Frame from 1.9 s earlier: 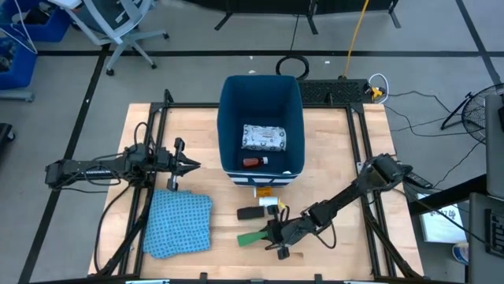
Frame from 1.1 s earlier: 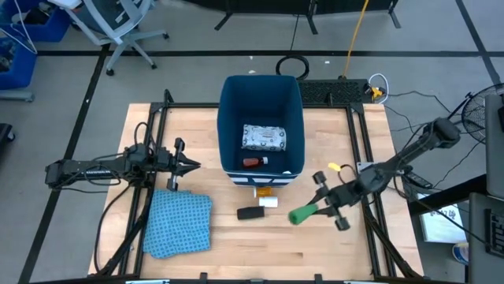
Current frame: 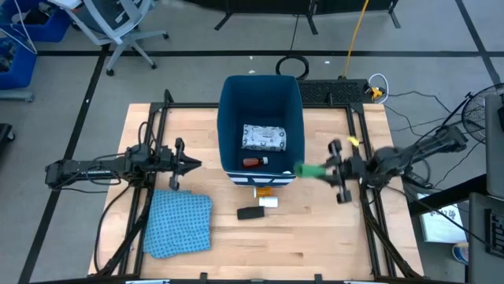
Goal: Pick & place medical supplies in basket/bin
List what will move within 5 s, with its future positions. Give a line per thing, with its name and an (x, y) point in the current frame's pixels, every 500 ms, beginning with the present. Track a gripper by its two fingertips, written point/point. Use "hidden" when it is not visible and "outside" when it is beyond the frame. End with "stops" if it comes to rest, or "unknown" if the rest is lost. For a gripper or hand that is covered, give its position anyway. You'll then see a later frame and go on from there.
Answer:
green bottle: (310, 170) (266, 130) (250, 127) (254, 149) (250, 156) (246, 160) (248, 147) (247, 159) (252, 162) stops
brown bottle with white cap: (255, 162) (255, 162) (255, 162) (255, 162) (256, 164) hidden (267, 166) stops
robot's right gripper: (314, 171)/(314, 166) (272, 113)/(272, 109) (258, 130)/(259, 126) (262, 148)/(262, 145) (260, 152)/(260, 149) (253, 161)/(253, 158) (251, 148)/(252, 140) (281, 122)/(283, 110) (313, 156)/(313, 155) (323, 164)/(323, 164) (322, 167)/(322, 167)

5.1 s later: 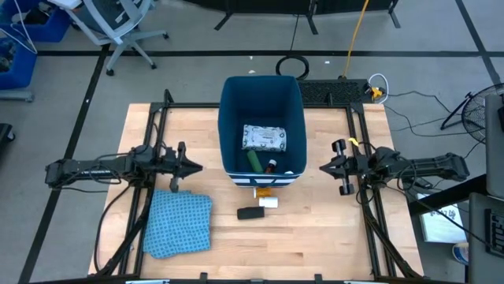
black bottle: (250, 213) (250, 213) (250, 213) (250, 213) (250, 213) (247, 214) (241, 215) (205, 183) (196, 160) (198, 158) (211, 142)
robot's left gripper: (203, 168)/(202, 170) (209, 186)/(208, 188) (234, 214)/(234, 217) (246, 218)/(245, 231) (249, 205)/(248, 222) (249, 212)/(248, 222) (241, 211)/(239, 216) (208, 185)/(207, 190) (197, 159)/(197, 164) (202, 163)/(202, 167) (206, 143)/(207, 147)

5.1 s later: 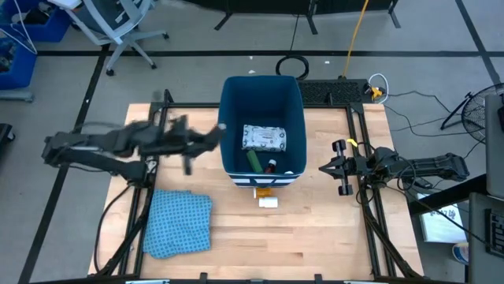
black bottle: (214, 137) (275, 127) (276, 140) (276, 162) stops
robot's left gripper: (216, 138)/(217, 143) (271, 129)/(272, 132) (273, 141)/(274, 144) (274, 159)/(274, 162) (273, 160)/(272, 164) (277, 145)/(276, 159) (232, 135)/(230, 144) (203, 164)/(203, 164) (206, 172)/(206, 172) (195, 174)/(195, 174) (199, 169)/(199, 170)

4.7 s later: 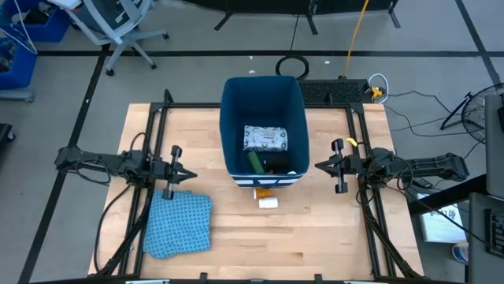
white pill bottle: (269, 203) (269, 204) (269, 206) (269, 207) (269, 207) (268, 207) (269, 209) (273, 213) (277, 217) (304, 206) (329, 191)
robot's right gripper: (315, 166)/(315, 166) (323, 174)/(323, 174) (288, 200)/(288, 200) (268, 219)/(269, 209) (266, 220)/(266, 207) (268, 215)/(268, 202) (268, 215)/(268, 203) (266, 217)/(266, 208) (273, 223)/(269, 213) (316, 203)/(310, 193) (333, 199)/(327, 189)

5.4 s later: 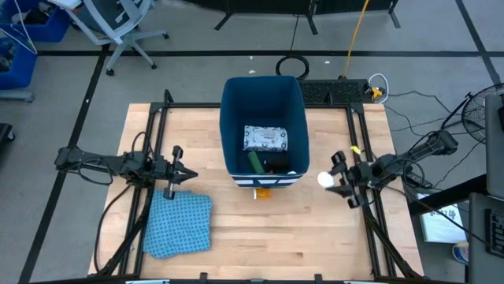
white pill bottle: (326, 180) (304, 144) (260, 107) (249, 116) (247, 112) (244, 117) (245, 118) (247, 120) (251, 119) stops
robot's right gripper: (329, 186)/(325, 176) (308, 150)/(308, 138) (262, 114)/(264, 104) (249, 124)/(250, 115) (249, 111)/(251, 103) (245, 121)/(247, 113) (247, 128)/(249, 120) (241, 112)/(244, 101) (256, 101)/(260, 87) (302, 131)/(302, 131) (321, 159)/(321, 159)

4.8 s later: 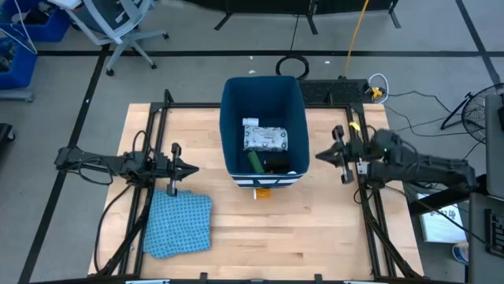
green bottle: (256, 163) (256, 163) (256, 163) (256, 163) (256, 163) (256, 161) (256, 160) (255, 156) stops
white pill bottle: (250, 122) (250, 122) (250, 122) (250, 122) (250, 122) (251, 121) (251, 119) (252, 117) stops
orange pill bottle: (262, 193) (262, 193) (262, 193) (262, 193) (262, 193) (262, 192) (262, 191) (262, 187) (263, 183) stops
blue fabric basket: (265, 133) (265, 133) (265, 133) (265, 133) (265, 133) (265, 131) (265, 129) (264, 125) stops
robot's left gripper: (199, 169)/(199, 170) (199, 169)/(199, 170) (204, 171)/(204, 172) (237, 203)/(237, 205) (255, 210)/(254, 215) (264, 199)/(261, 214) (266, 192)/(264, 205) (265, 188)/(264, 200) (265, 189)/(263, 201) (265, 193)/(262, 203) (261, 178)/(259, 190)

